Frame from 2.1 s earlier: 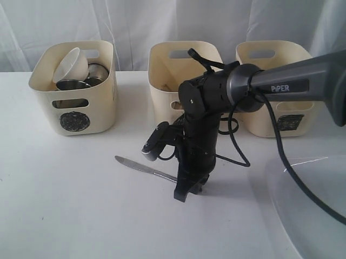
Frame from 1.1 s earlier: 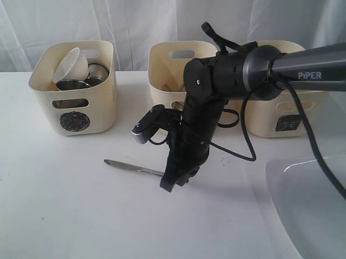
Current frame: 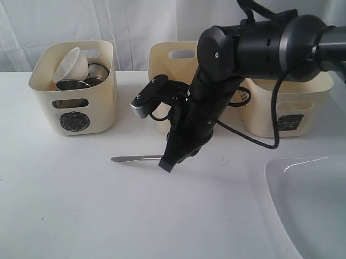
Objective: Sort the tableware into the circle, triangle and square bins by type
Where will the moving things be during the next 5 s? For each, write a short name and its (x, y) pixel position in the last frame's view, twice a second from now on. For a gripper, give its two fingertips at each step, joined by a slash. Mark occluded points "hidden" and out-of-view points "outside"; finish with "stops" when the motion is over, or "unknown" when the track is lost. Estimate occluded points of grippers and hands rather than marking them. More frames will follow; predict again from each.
silver table knife: (154, 158) (154, 158) (153, 158) (160, 154) (171, 146) (168, 163) (159, 178) (156, 181) stops
robot's right gripper: (174, 159)/(177, 154) (174, 171)/(177, 166) (173, 180)/(177, 175) (184, 155)/(187, 151) (185, 135)/(188, 131) (196, 168)/(199, 164) (185, 175)/(185, 175) (140, 190)/(156, 162) (152, 176)/(166, 151) (155, 198)/(164, 182) (156, 189)/(159, 185)

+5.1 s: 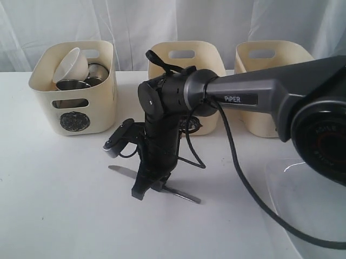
silver table knife: (155, 184) (154, 133) (164, 49) (178, 63) (195, 96) (198, 98) stops
robot's right gripper: (155, 189)/(158, 184) (147, 147)/(150, 143) (156, 28)/(160, 24) (179, 63)/(182, 60) (182, 68)/(192, 61) (257, 23)/(269, 15) outside outside outside outside (343, 135)/outside

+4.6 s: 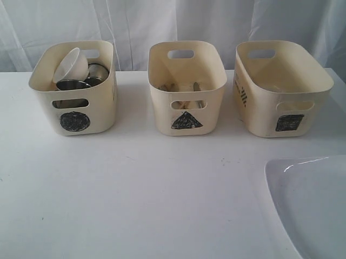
white square plate: (338, 212) (338, 212) (338, 212) (338, 212) (324, 201) (308, 197) (308, 197) (301, 189) (298, 187) (287, 189) (273, 193)
robot's right gripper: outside (345, 142)/outside outside outside outside outside outside outside outside outside (335, 180)/(336, 181)

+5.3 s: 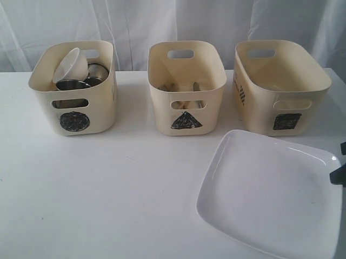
white square plate: (271, 194) (272, 181) (269, 158) (268, 111) (280, 55) (300, 19) (306, 23) (301, 40) (298, 61) (296, 72) (296, 72)
cream bin with square mark: (281, 89) (281, 89) (281, 89) (281, 89) (281, 89) (281, 89) (281, 89) (285, 93) stops
robot's right gripper: (334, 179)/(336, 180) (332, 153)/(333, 154) (334, 126)/(335, 127) (335, 86)/(336, 87) outside outside outside outside (337, 15)/outside outside outside

